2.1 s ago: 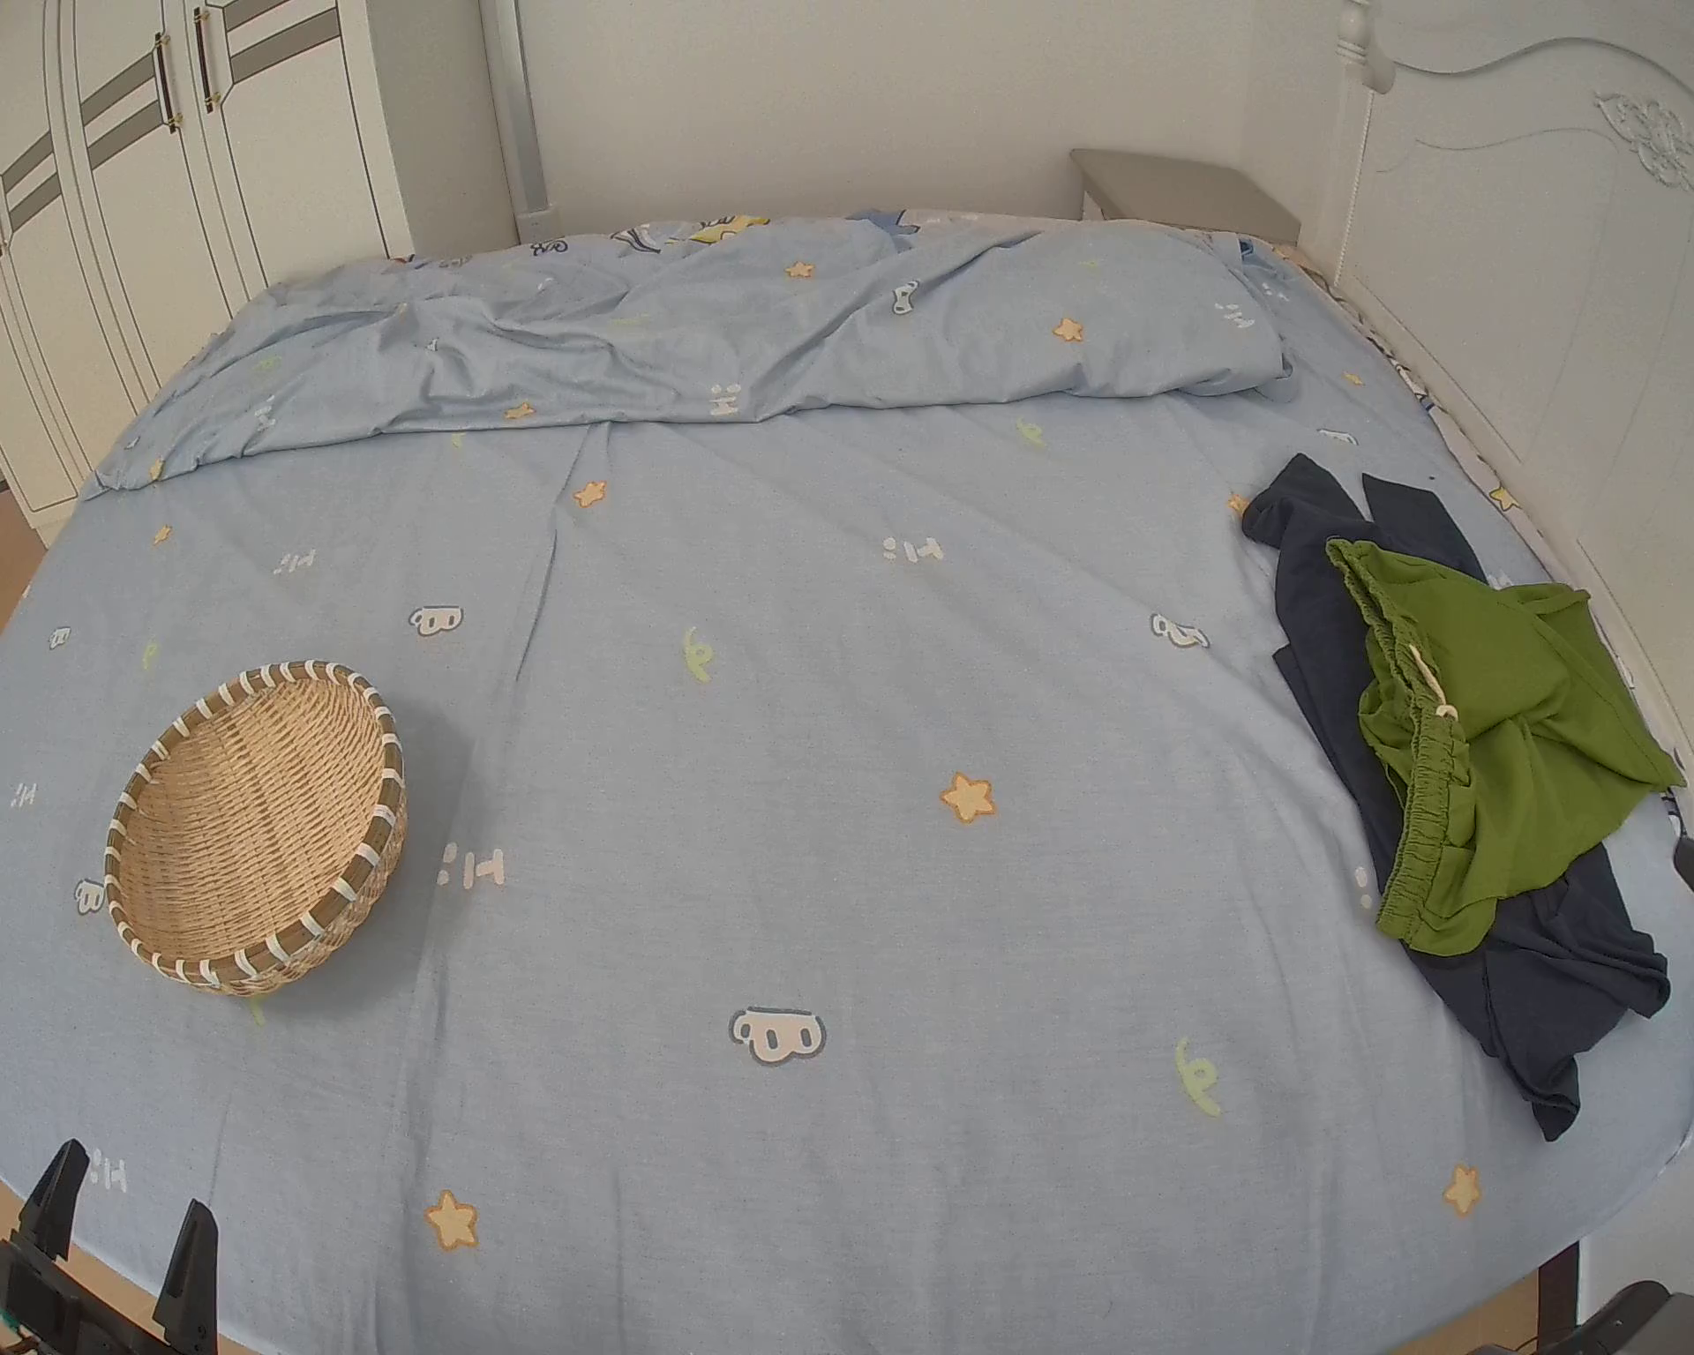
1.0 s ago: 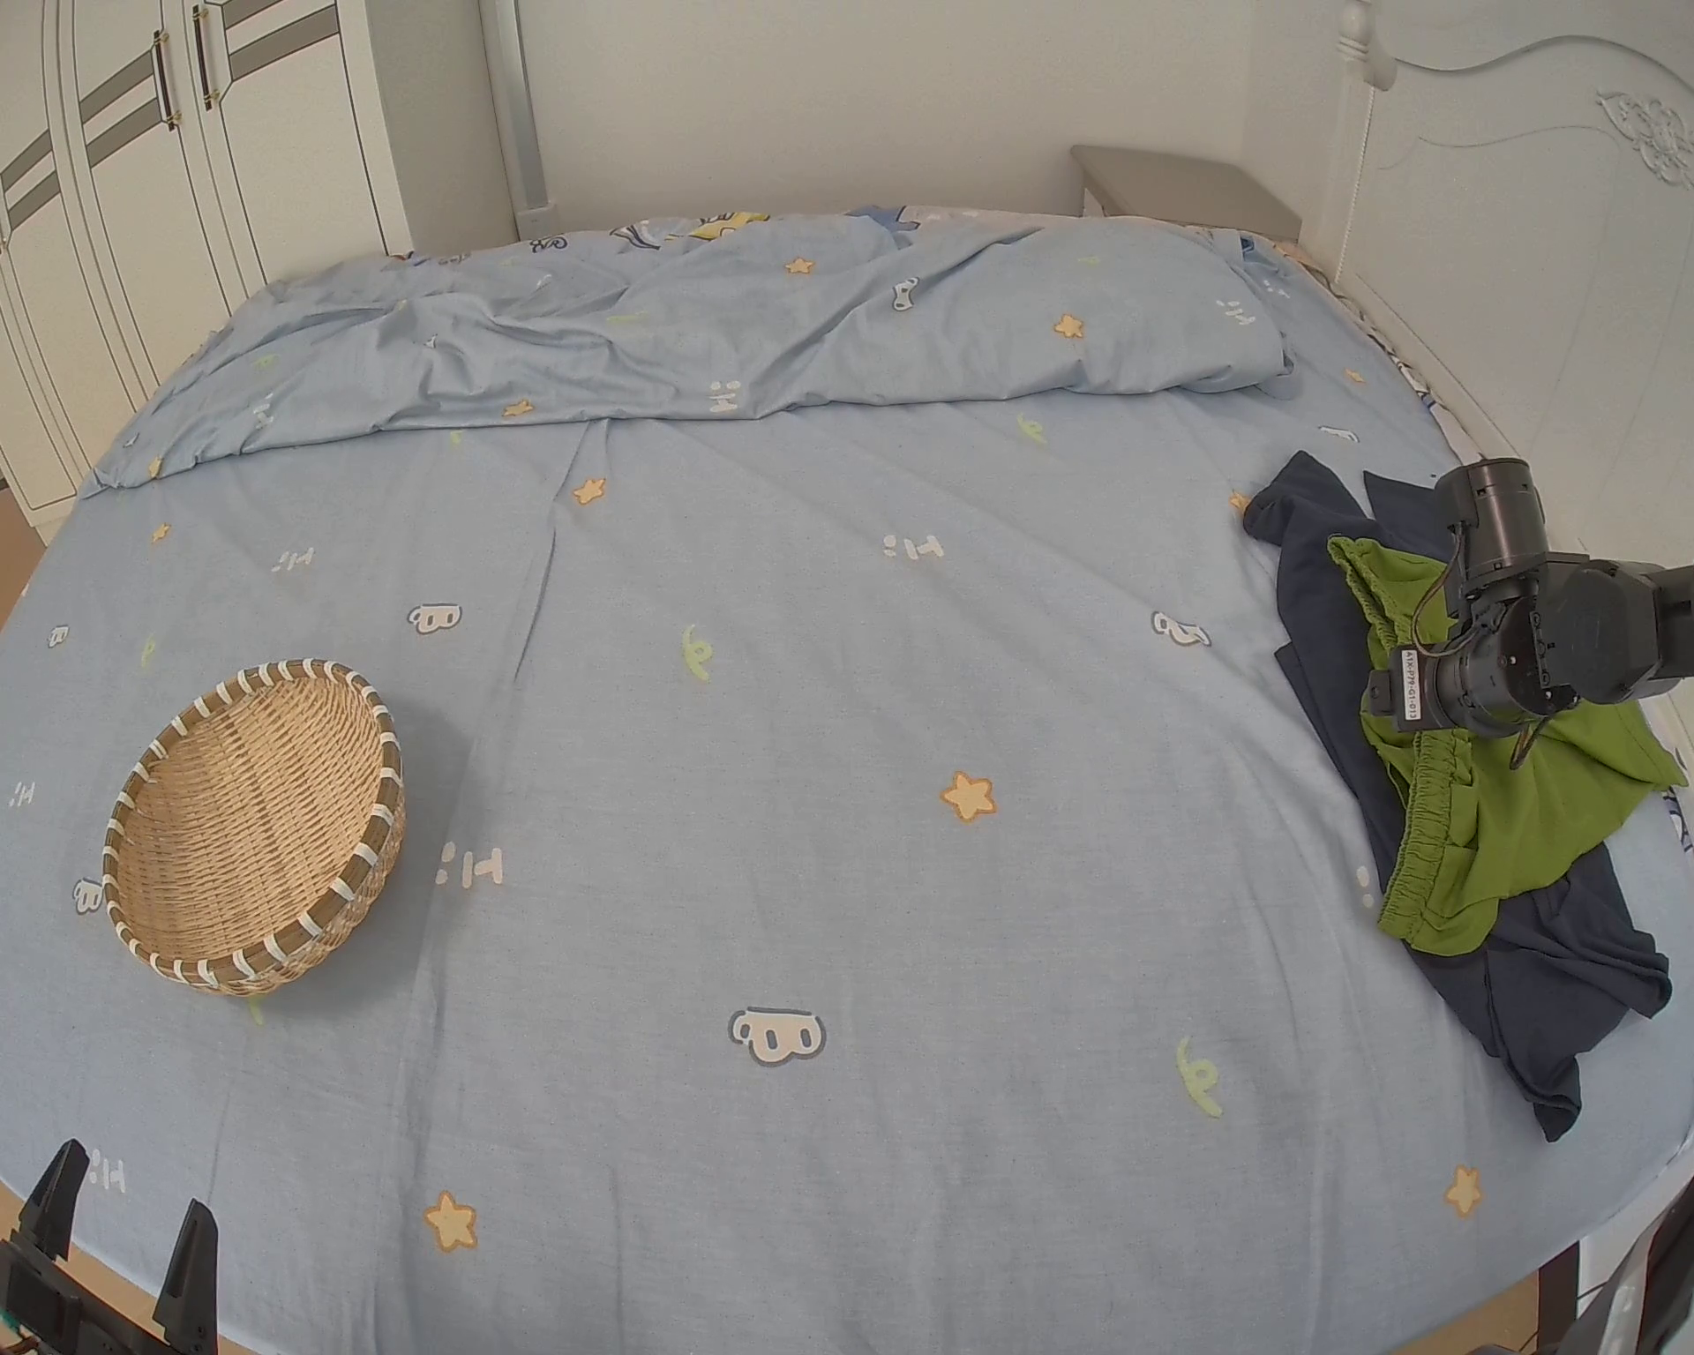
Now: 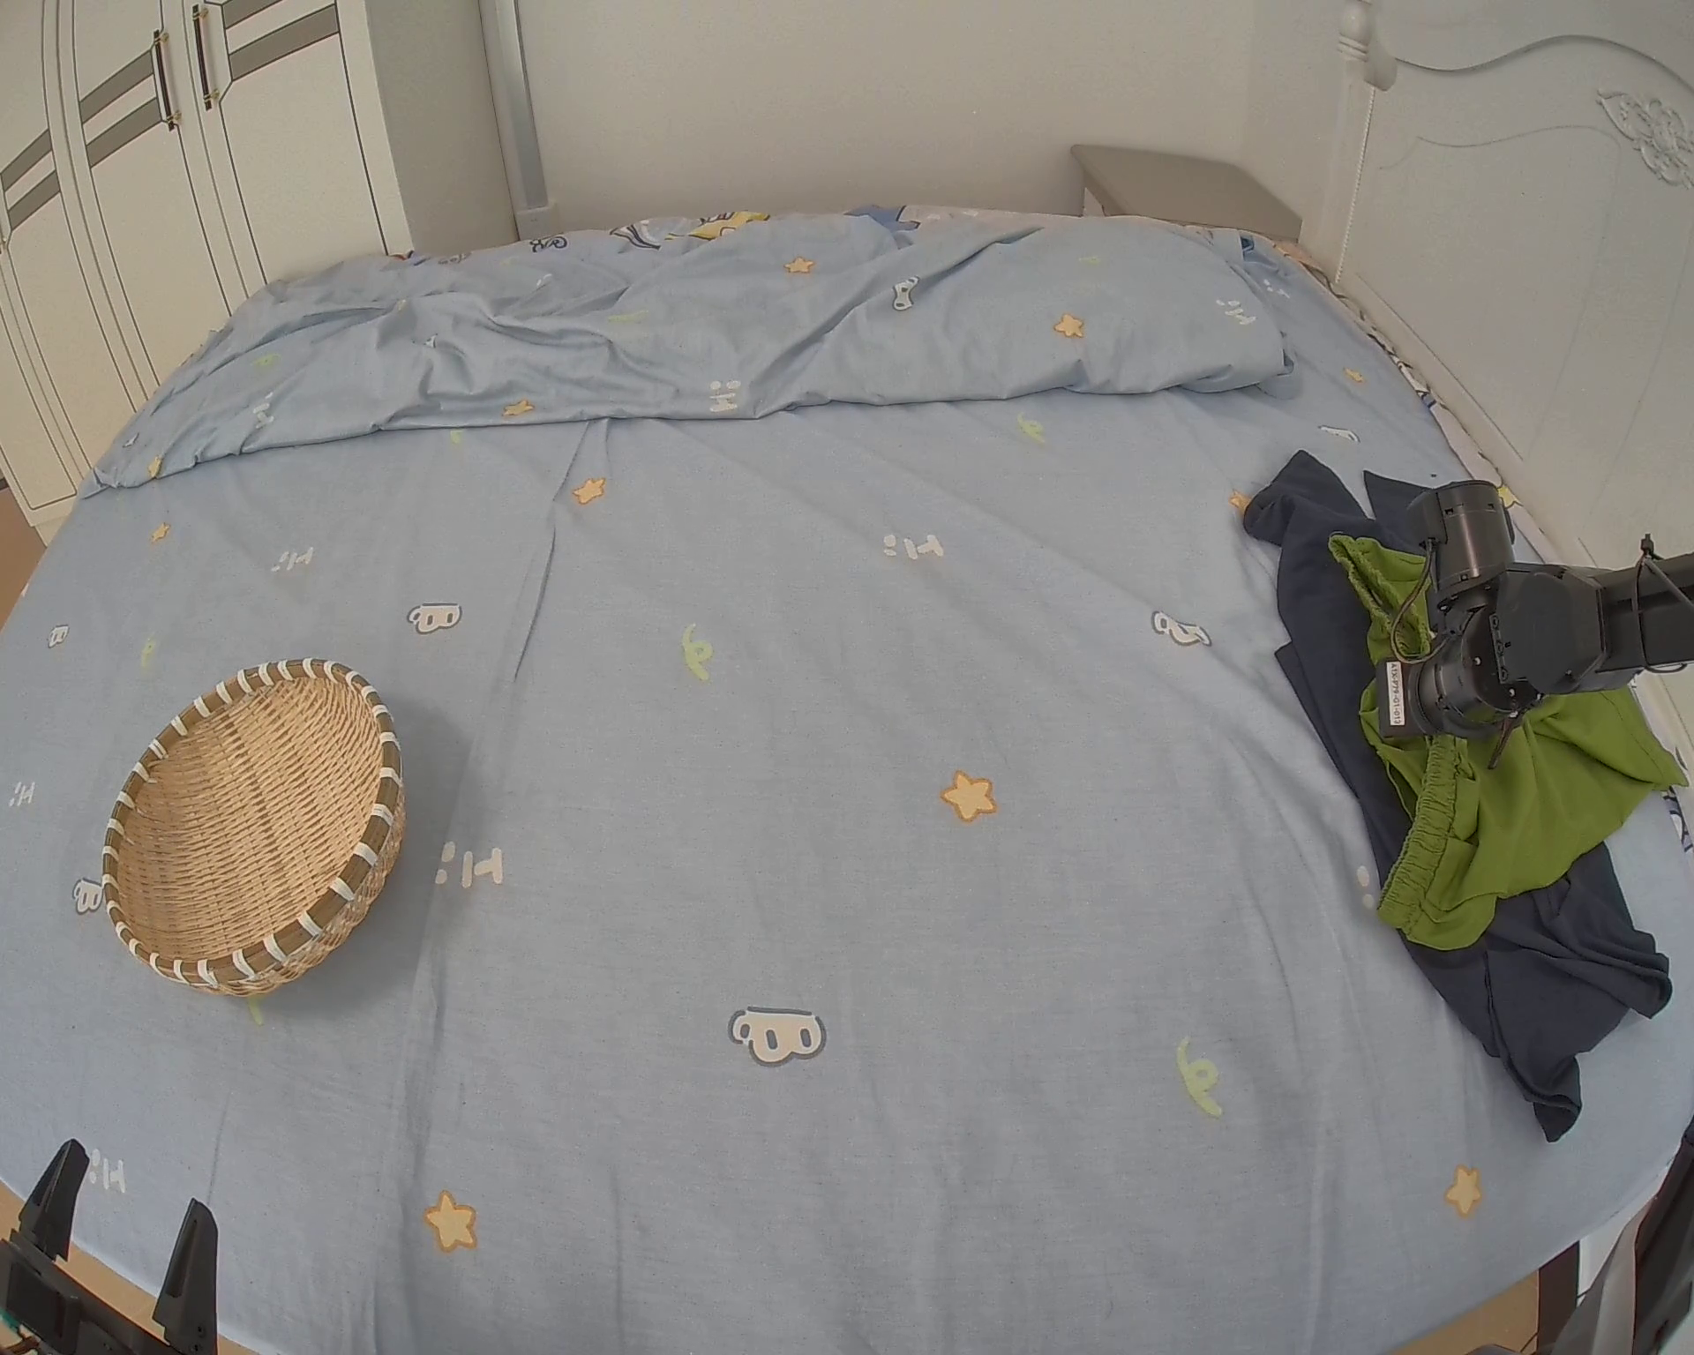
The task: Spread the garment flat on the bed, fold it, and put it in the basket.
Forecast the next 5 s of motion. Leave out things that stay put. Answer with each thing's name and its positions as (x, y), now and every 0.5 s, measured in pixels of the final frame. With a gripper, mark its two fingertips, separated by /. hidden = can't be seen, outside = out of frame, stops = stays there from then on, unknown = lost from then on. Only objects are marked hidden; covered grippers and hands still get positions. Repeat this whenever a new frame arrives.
green drawstring shorts: (1498, 736) (1400, 763) (1303, 791) (1197, 854) (1080, 971) stops
robot's left gripper: (74, 1135)/(192, 1198) (74, 1135)/(192, 1198) (74, 1136)/(192, 1199) (73, 1135)/(192, 1198) (74, 1135)/(192, 1199) (73, 1133)/(194, 1200) (72, 1063)/(177, 1178) (392, 1101)/(481, 1196) (708, 1230)/(810, 1290) (778, 1234)/(881, 1280) (800, 1195)/(908, 1231)
robot's right gripper: (1409, 713)/(1422, 712) (1398, 677)/(1411, 677) (1257, 562)/(1273, 569) (864, 803)/(888, 804) (722, 922)/(904, 911) (877, 731)/(1053, 777) (1063, 620)/(1191, 702) (1153, 702)/(1258, 766) (1236, 764)/(1326, 808) (1267, 757)/(1348, 800) (1268, 759)/(1348, 801)

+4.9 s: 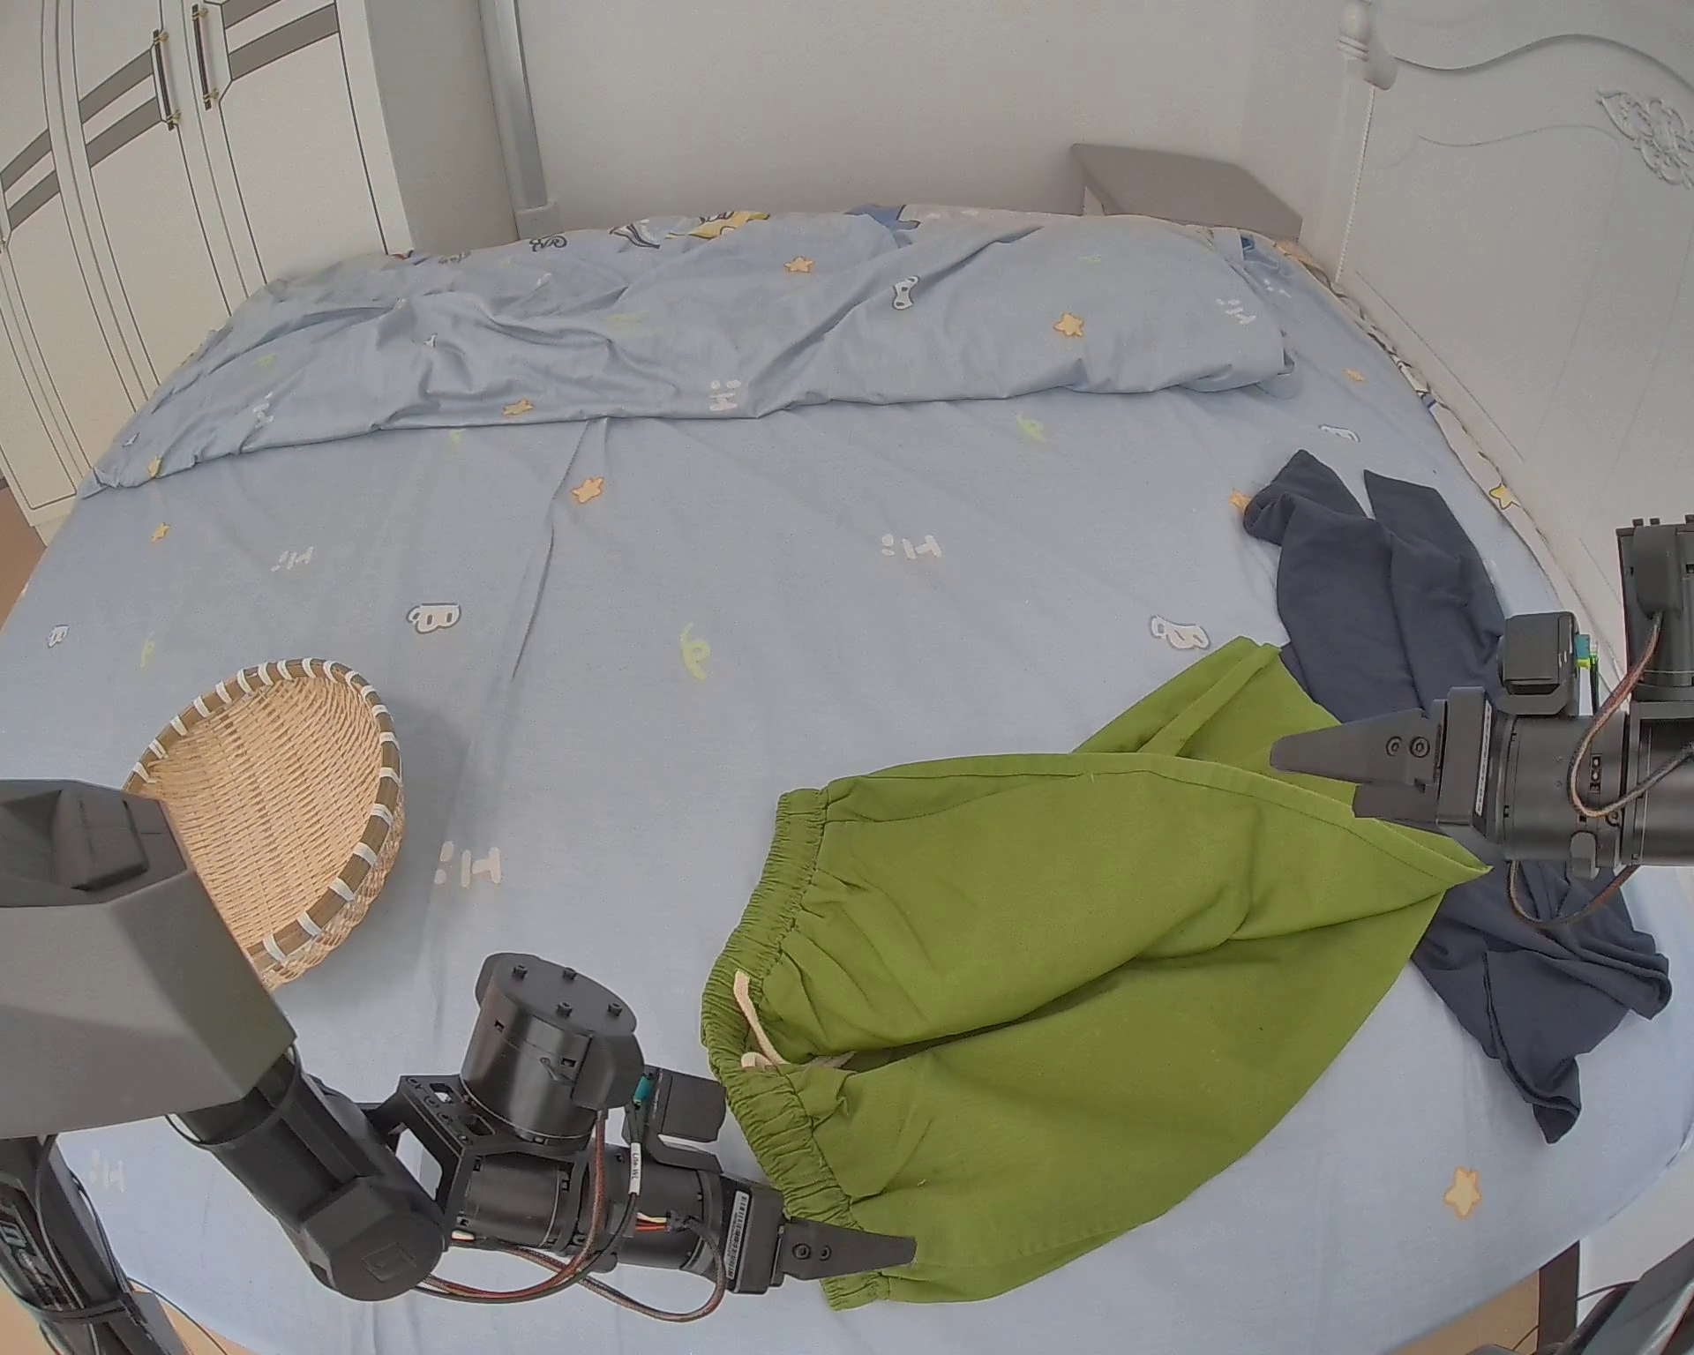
green drawstring shorts: (1080, 971) (1061, 976) (1016, 983) (915, 997) (887, 1003) (887, 1000) (887, 1000) (887, 1000) (887, 1000) (881, 1037) (880, 1082)
robot's left gripper: (791, 1201)/(899, 1239) (859, 1225)/(870, 1227) (676, 1204)/(686, 1201) (482, 1161)/(489, 1157) (470, 1141)/(476, 1137) (470, 1120)/(476, 1116) (468, 1116)/(473, 1112) (468, 1119)/(474, 1114) (467, 1117)/(473, 1113) (454, 1165)/(460, 1159) (404, 1192)/(411, 1188)
robot's right gripper: (1268, 759)/(1348, 801) (1270, 755)/(1350, 798) (1264, 782)/(1340, 824) (1300, 901)/(1377, 922) (1344, 1073)/(1411, 1058) (1293, 1117)/(1359, 1083) (1244, 1154)/(1309, 1110) (1228, 1126)/(1292, 1076) (1255, 1101)/(1263, 1094) (1272, 1132)/(1278, 1128) (1307, 1192)/(1313, 1188)

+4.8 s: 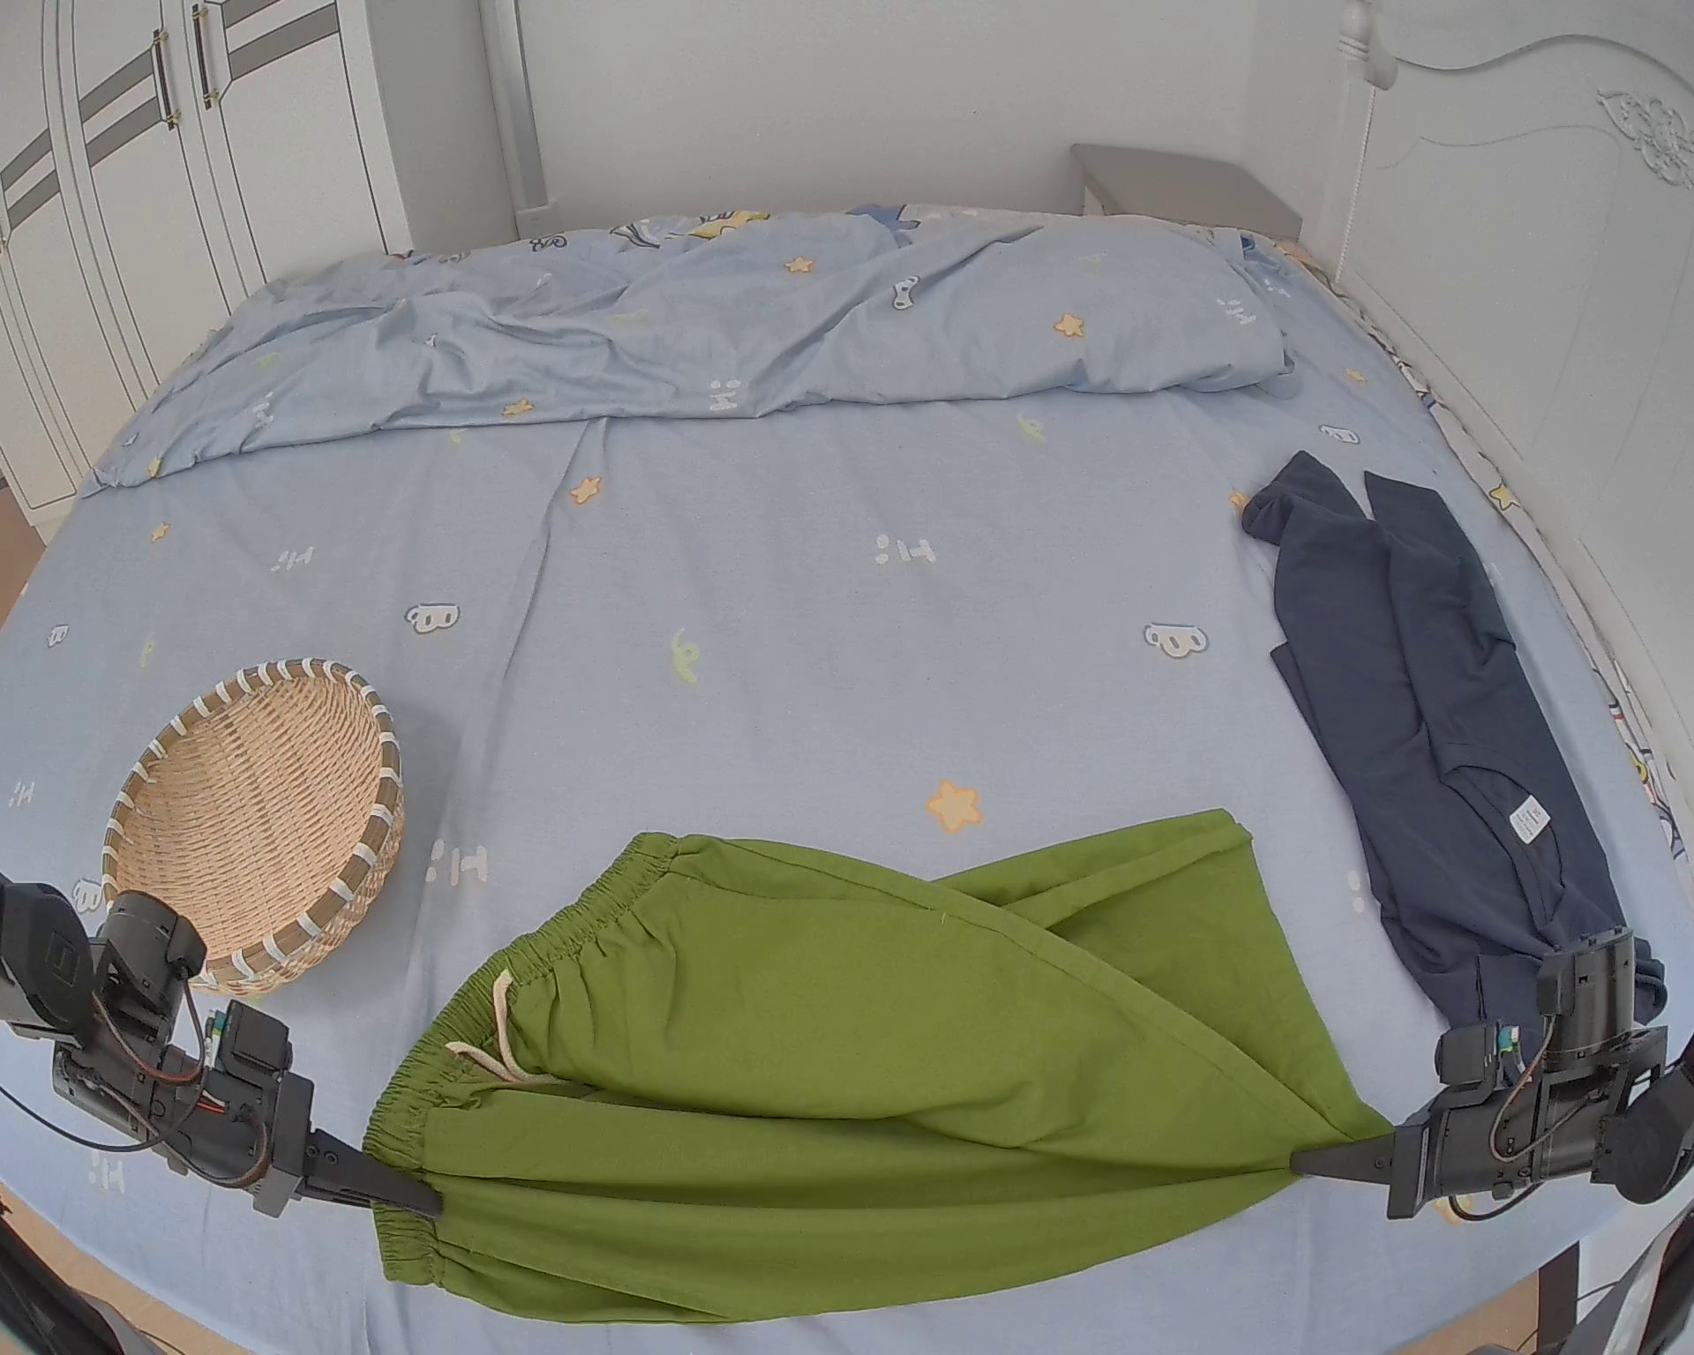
robot's left gripper: (418, 1194)/(424, 1190) (435, 1221)/(442, 1218) (415, 1231)/(470, 1204) (330, 1100)/(400, 1070) (426, 867)/(512, 826) (558, 860)/(650, 824) (617, 894)/(708, 860) (643, 878)/(652, 874) (555, 795)/(564, 790) (524, 760)/(532, 754) (528, 770)/(536, 764)
robot's right gripper: (1295, 1162)/(1301, 1159) (1310, 1203)/(1317, 1199) (1269, 1230)/(1333, 1188) (1324, 1144)/(1387, 1108) (1383, 884)/(1440, 860) (1381, 857)/(1435, 829) (1370, 874)/(1424, 842) (1369, 875)/(1423, 843) (1369, 876)/(1423, 845) (1355, 896)/(1412, 873) (1300, 1018)/(1359, 1009)

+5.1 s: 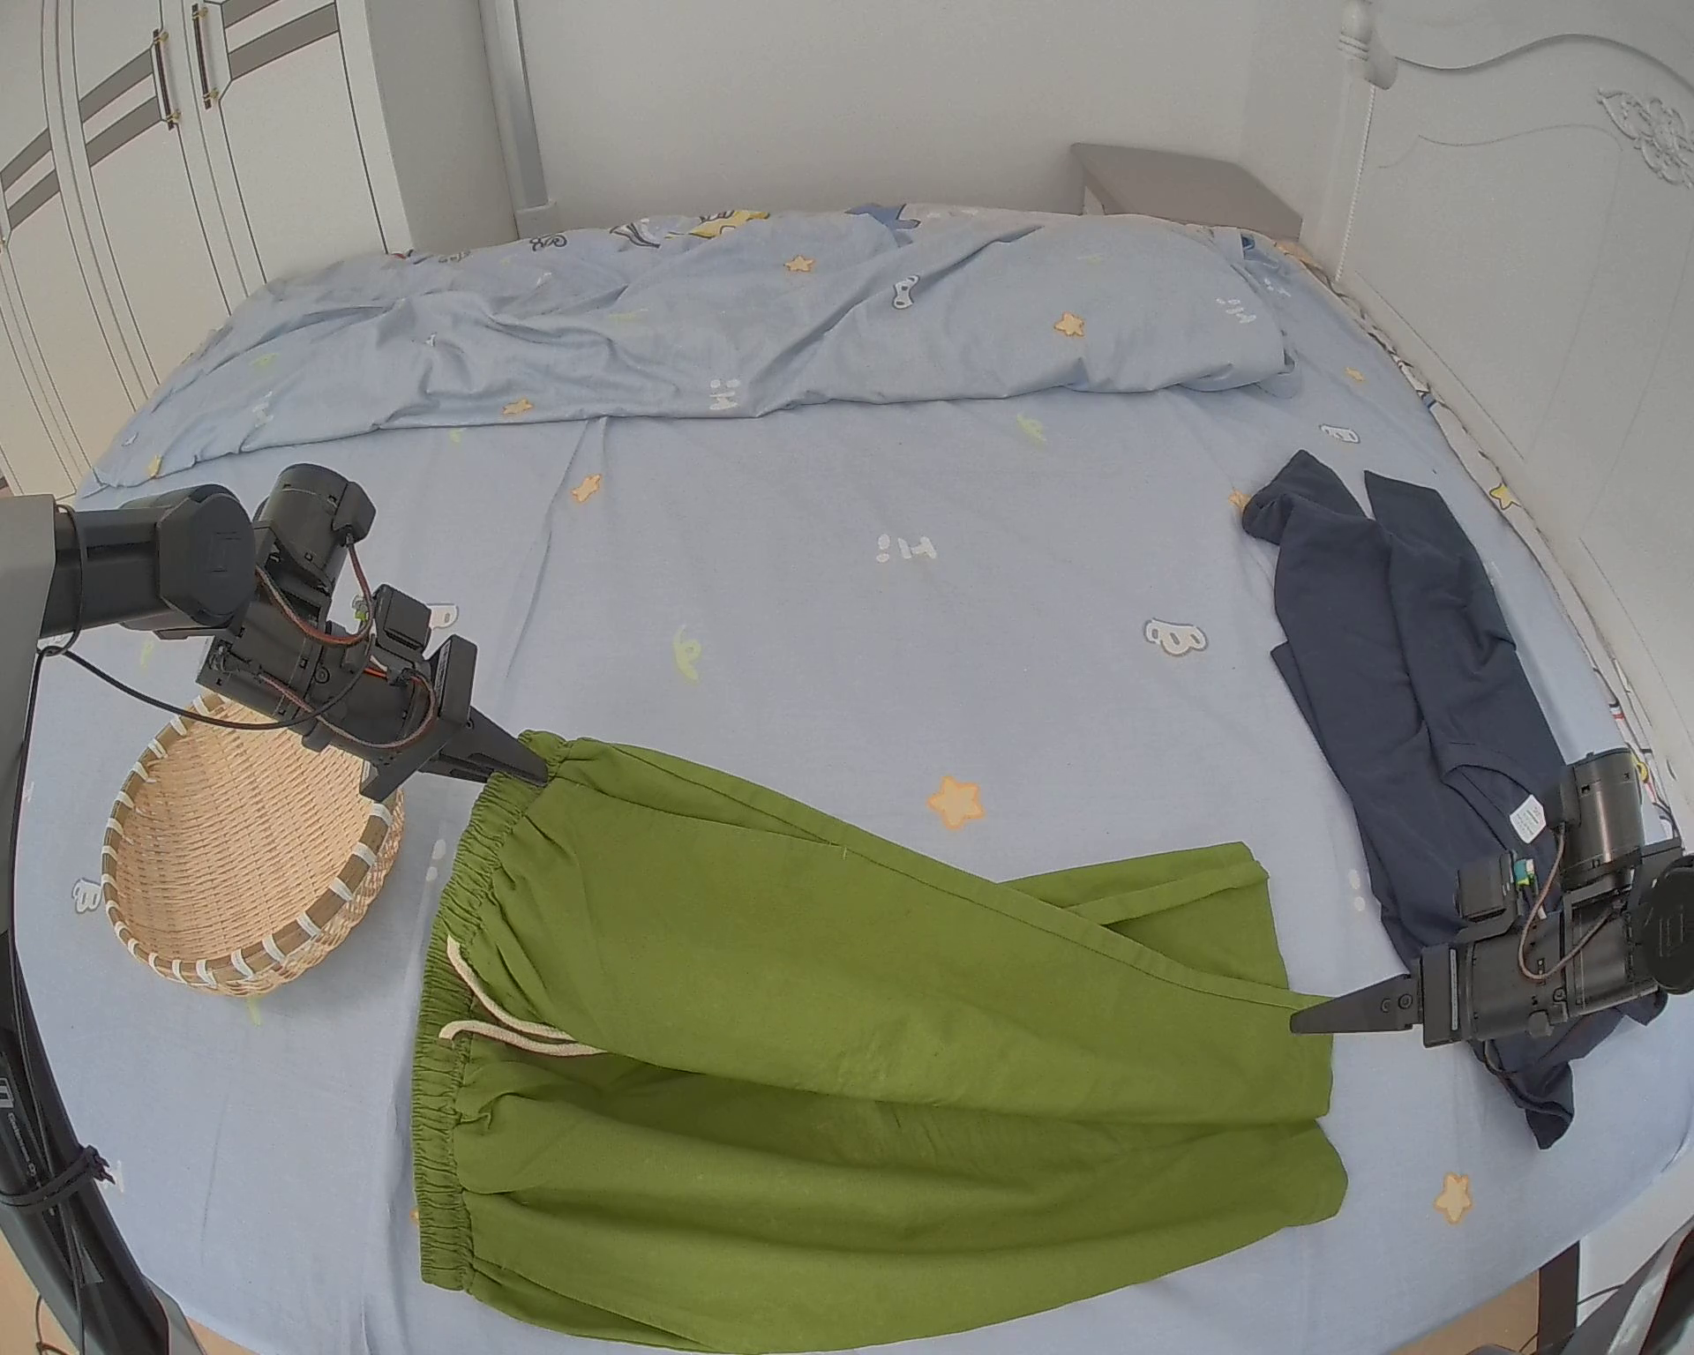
green drawstring shorts: (852, 1056) (852, 1056) (852, 1056) (856, 1050) (876, 1009) (875, 951) (870, 920) (858, 914) (858, 928) (863, 947) (863, 947)
robot's left gripper: (526, 769)/(534, 763) (528, 772)/(536, 766) (527, 772)/(535, 766) (526, 771)/(534, 765) (511, 731)/(519, 726) (467, 685)/(474, 680) (449, 661)/(455, 656) (446, 659)/(452, 654) (447, 663)/(474, 644) (436, 675)/(508, 623) (433, 679)/(509, 621)
robot's right gripper: (1288, 1026)/(1347, 1018) (1265, 1023)/(1325, 1019) (1275, 1021)/(1293, 1021) (1308, 956)/(1313, 957) (1300, 721)/(1304, 722) (1237, 529)/(1243, 532) (1180, 505)/(1187, 507) (1145, 507)/(1151, 508) (1134, 546)/(1144, 549) (1105, 551)/(1183, 572) (1183, 561)/(1261, 594)

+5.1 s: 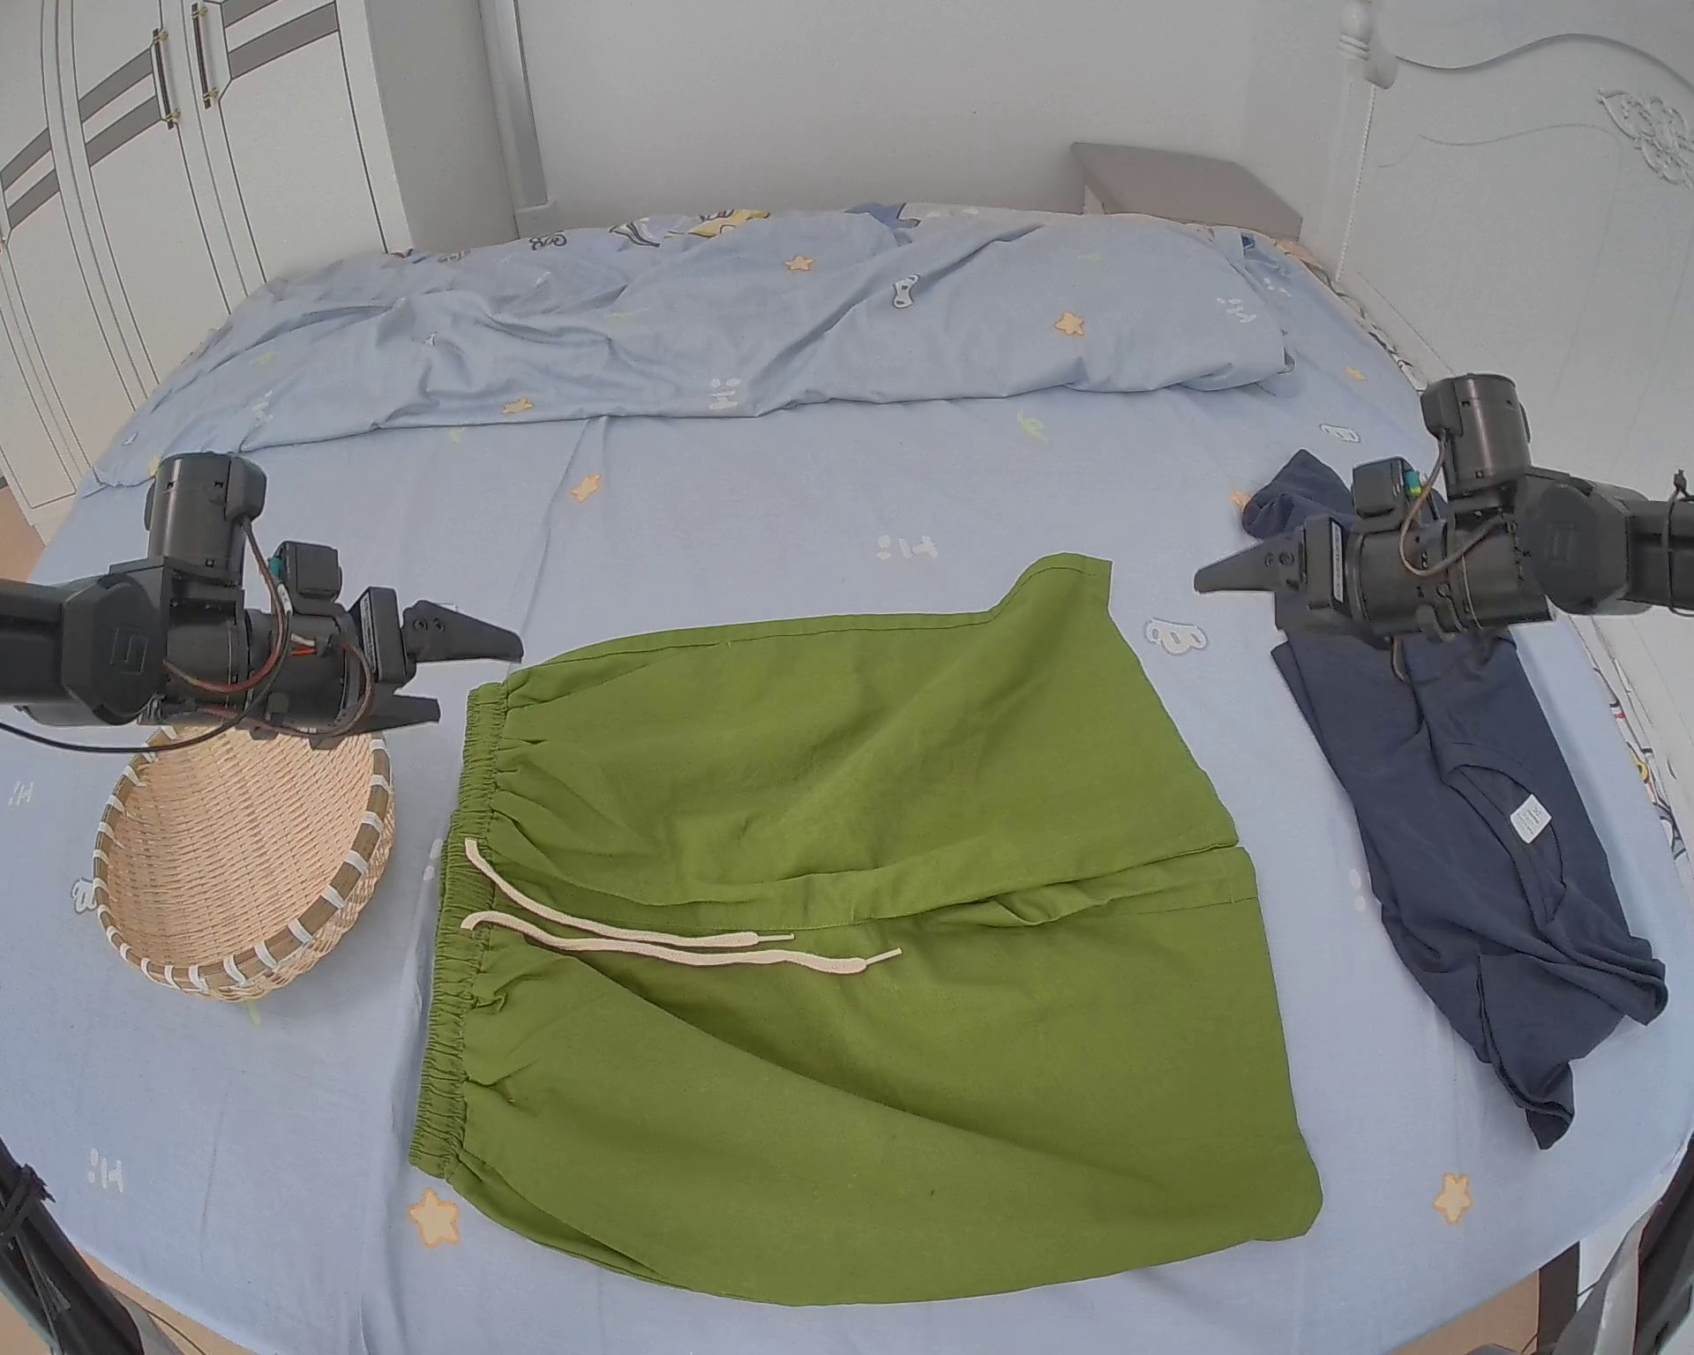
robot's left gripper: (431, 699)/(508, 640) (408, 985)/(479, 936) (390, 1081)/(454, 1054) (385, 1071)/(448, 1045) (377, 1053)/(439, 1025) (377, 1055)/(439, 1025) (381, 1064)/(444, 1033) (405, 1081)/(470, 1062) (435, 1135)/(501, 1117) (476, 1135)/(499, 1128) (429, 1145)/(435, 1142)
robot's right gripper: (1194, 587)/(1271, 620) (1272, 846)/(1338, 862) (1252, 927)/(1311, 918) (1208, 904)/(1268, 900) (1198, 901)/(1226, 901) (1220, 869)/(1224, 870) (1215, 839)/(1228, 843) (1223, 841)/(1278, 865) (1263, 850)/(1315, 872) (1266, 847)/(1318, 868) (1267, 925)/(1320, 944)

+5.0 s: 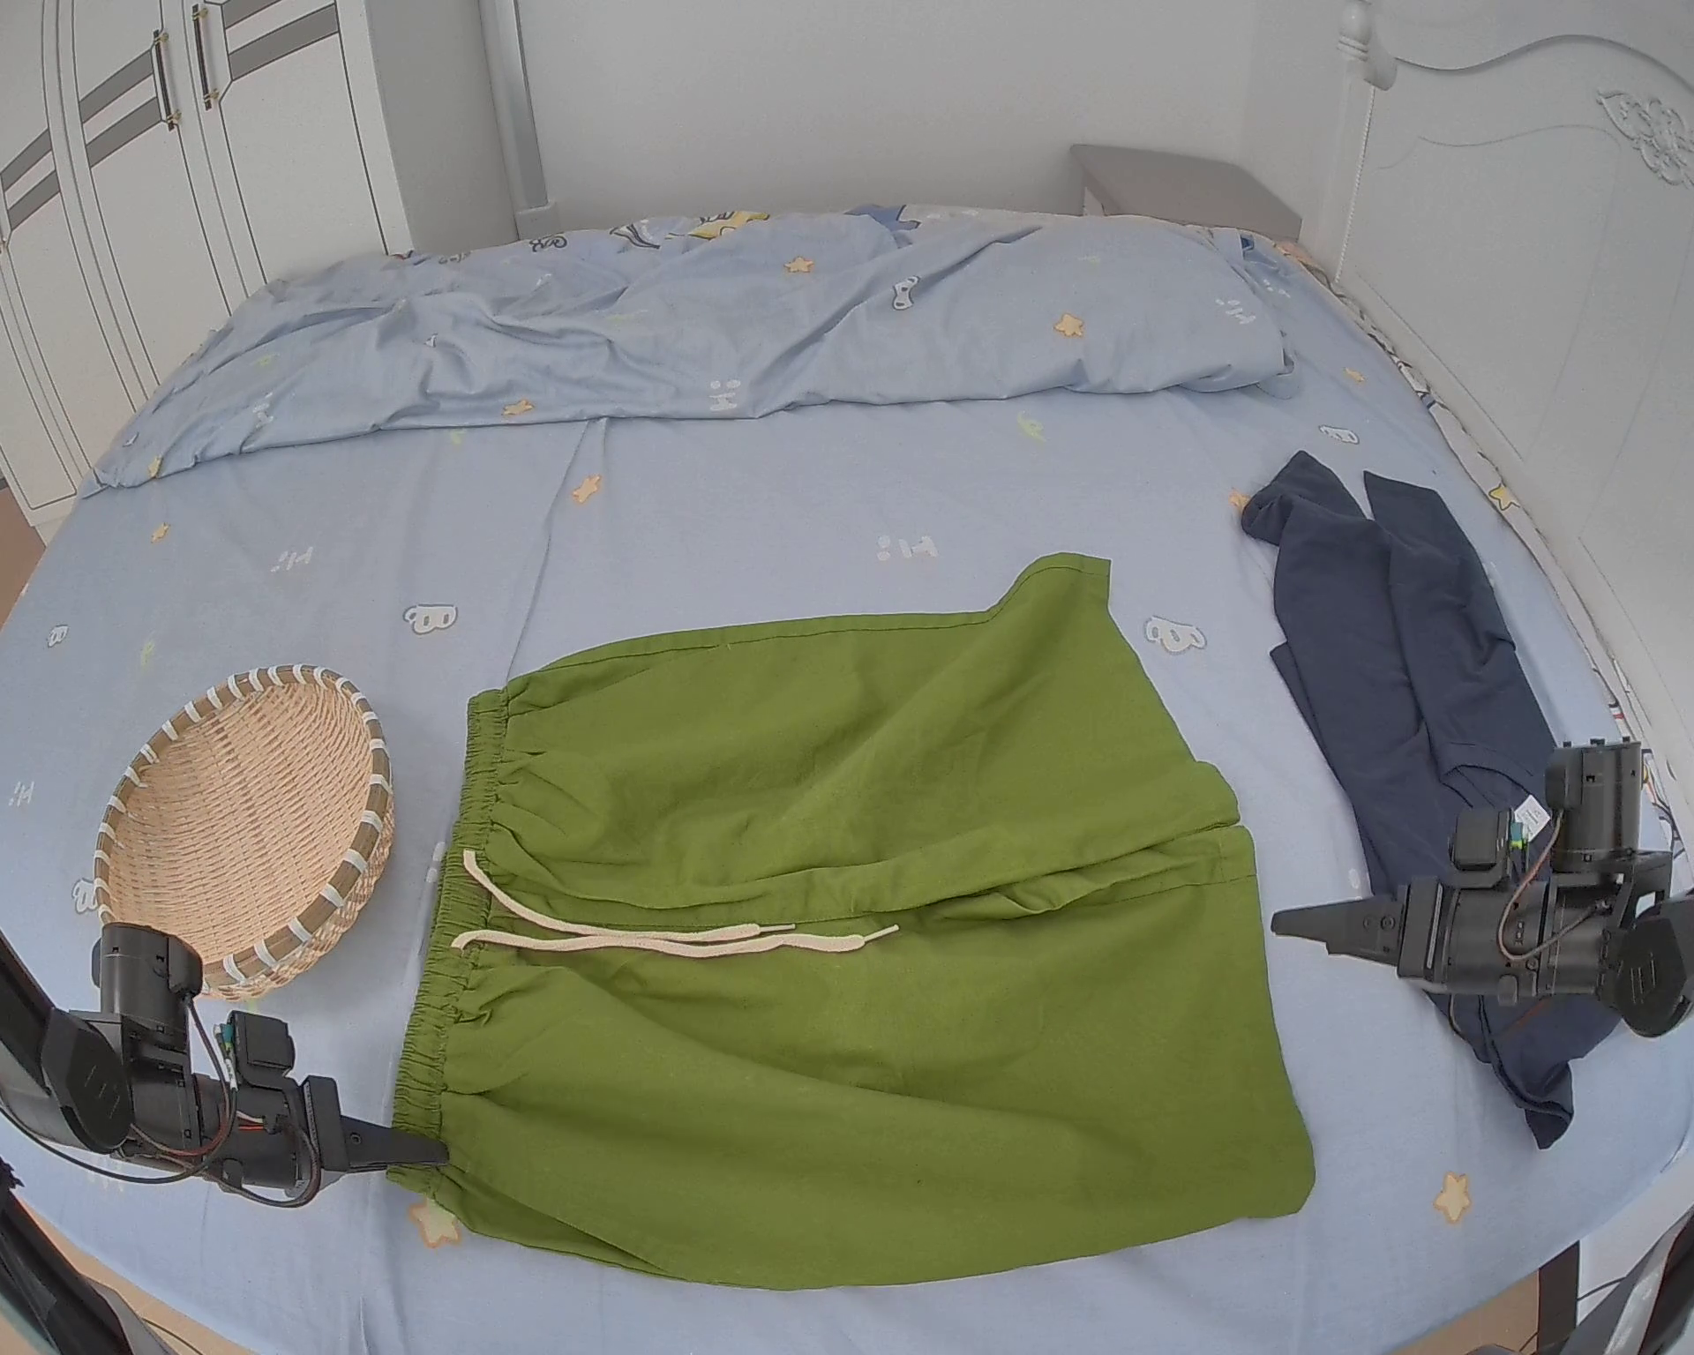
green drawstring shorts: (858, 940) (852, 945) (847, 950) (847, 950) (848, 951) (855, 958) (863, 1006) (863, 1003) (853, 935) (853, 851) (849, 807)
robot's left gripper: (429, 1145)/(435, 1142) (414, 1169)/(420, 1167) (414, 1165)/(420, 1163) (415, 1164)/(420, 1163) (415, 1167)/(420, 1165) (412, 1180)/(417, 1178) (400, 1249)/(406, 1246) (395, 1250)/(400, 1246) (375, 1154)/(381, 1147) (366, 963)/(372, 952) (393, 854)/(398, 842)
robot's right gripper: (1267, 925)/(1320, 944) (1259, 1130)/(1307, 1122) (1224, 1207)/(1269, 1192) (1199, 1226)/(1246, 1209) (1209, 1223)/(1235, 1214) (1250, 1235)/(1253, 1235) (1269, 1298)/(1272, 1297) (1275, 1273)/(1279, 1272) (1293, 1010)/(1297, 1012) (1275, 664)/(1278, 669) (1207, 545)/(1211, 551)

